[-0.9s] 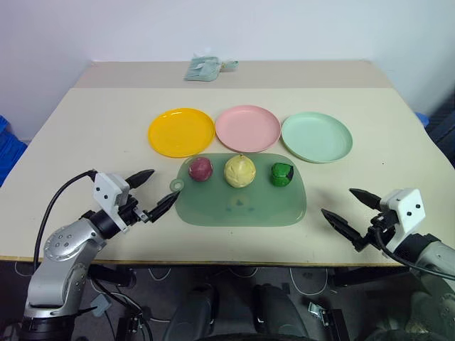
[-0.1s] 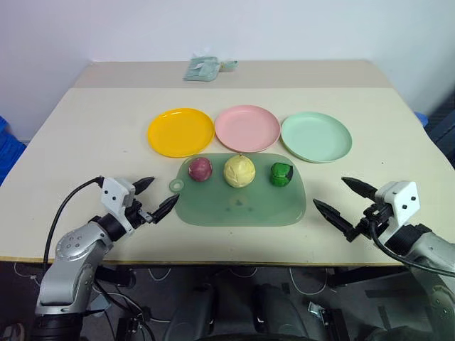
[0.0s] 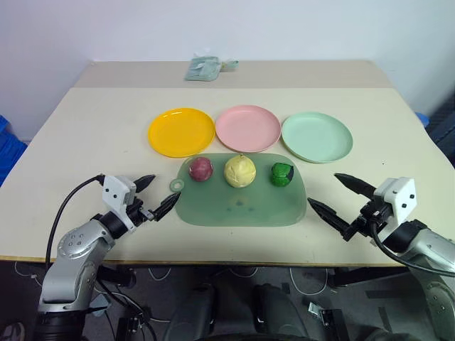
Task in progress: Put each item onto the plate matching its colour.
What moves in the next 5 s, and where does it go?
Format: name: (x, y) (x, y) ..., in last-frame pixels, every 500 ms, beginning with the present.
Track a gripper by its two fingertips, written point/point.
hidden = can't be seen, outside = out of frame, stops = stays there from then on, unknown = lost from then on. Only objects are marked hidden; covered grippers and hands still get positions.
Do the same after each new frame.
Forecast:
dark red round fruit: (200, 169) (200, 169) (201, 153) (203, 113) (234, 112) (235, 130) (230, 131) (231, 131) (233, 130) (236, 130) (231, 131)
yellow pear: (240, 171) (240, 171) (241, 171) (245, 171) (243, 171) (241, 171) (239, 171) (239, 168) (186, 132) (170, 129) (165, 132)
left gripper: (156, 175)/(181, 192) (170, 162)/(196, 175) (182, 144)/(206, 153) (190, 112)/(210, 116) (226, 106)/(243, 110) (228, 107)/(251, 121) (236, 131)/(253, 151) (237, 147)/(250, 166) (178, 119)/(195, 126) (161, 117)/(179, 119) (171, 122)/(193, 140)
right gripper: (334, 174)/(307, 198) (302, 167)/(283, 199) (290, 160)/(273, 194) (295, 149)/(274, 182) (307, 134)/(281, 164) (310, 137)/(284, 166) (312, 141)/(284, 168) (314, 142)/(285, 168) (313, 144)/(285, 170) (310, 140)/(282, 166) (289, 155)/(265, 178)

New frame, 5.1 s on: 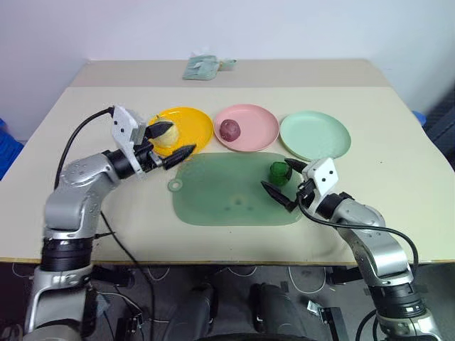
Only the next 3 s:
green toy vegetable: (280, 173) (283, 169) (283, 166) (304, 131) stops
left gripper: (173, 123)/(196, 145) (191, 164)/(202, 200) (188, 168)/(201, 202) (183, 156)/(200, 185) (199, 143)/(219, 167) (215, 130)/(237, 149) (214, 137)/(237, 154)
right gripper: (284, 159)/(261, 181) (286, 157)/(262, 176) (283, 155)/(272, 165) (309, 119)/(291, 124) (314, 112)/(294, 114) (347, 108)/(319, 114) (347, 115)/(316, 129)

